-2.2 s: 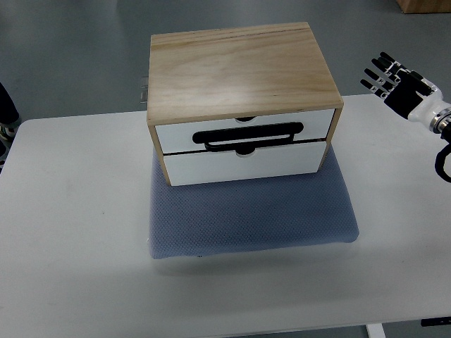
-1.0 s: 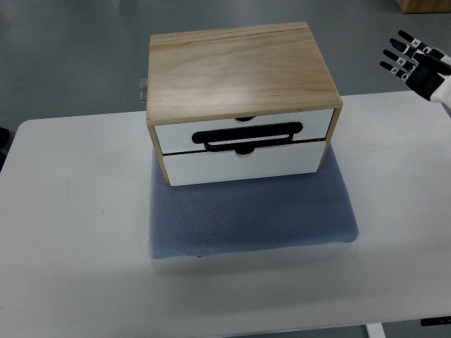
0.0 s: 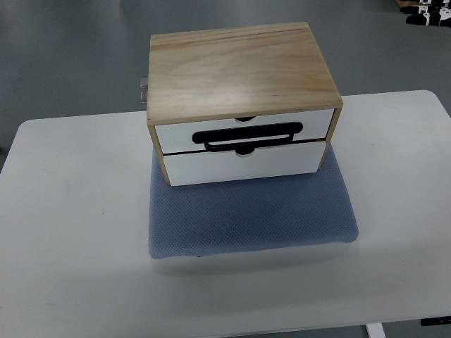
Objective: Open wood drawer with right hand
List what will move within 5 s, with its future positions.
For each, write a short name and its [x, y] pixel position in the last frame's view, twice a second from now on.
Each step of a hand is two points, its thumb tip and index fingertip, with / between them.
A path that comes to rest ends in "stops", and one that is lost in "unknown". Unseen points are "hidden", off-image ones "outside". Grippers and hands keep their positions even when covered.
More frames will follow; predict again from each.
black and white robot hand: [407, 20]/[400, 9] [378, 36]/[356, 3] [319, 88]/[272, 27] [287, 131]/[231, 63] [281, 157]/[226, 97] [275, 182]/[221, 131] [276, 179]/[226, 131] [278, 181]/[229, 134] [280, 181]/[232, 134] [282, 176]/[235, 130] [283, 178]/[236, 132]

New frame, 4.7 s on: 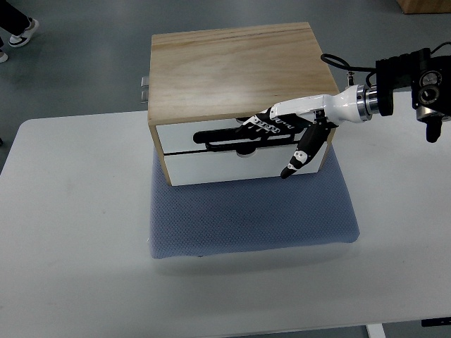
white wooden drawer with black handle: [245, 132] [246, 132] [246, 134] [247, 137] [248, 141] [249, 146] stops
black and white robot hand: [282, 177]/[235, 131] [284, 178]/[237, 133] [287, 182]/[239, 136] [293, 186]/[245, 140] [297, 193]/[247, 147] [305, 207]/[250, 159] [315, 212]/[258, 163] [329, 177]/[271, 122] [389, 6]/[378, 0] [426, 2]/[414, 0] [438, 12]/[423, 3]

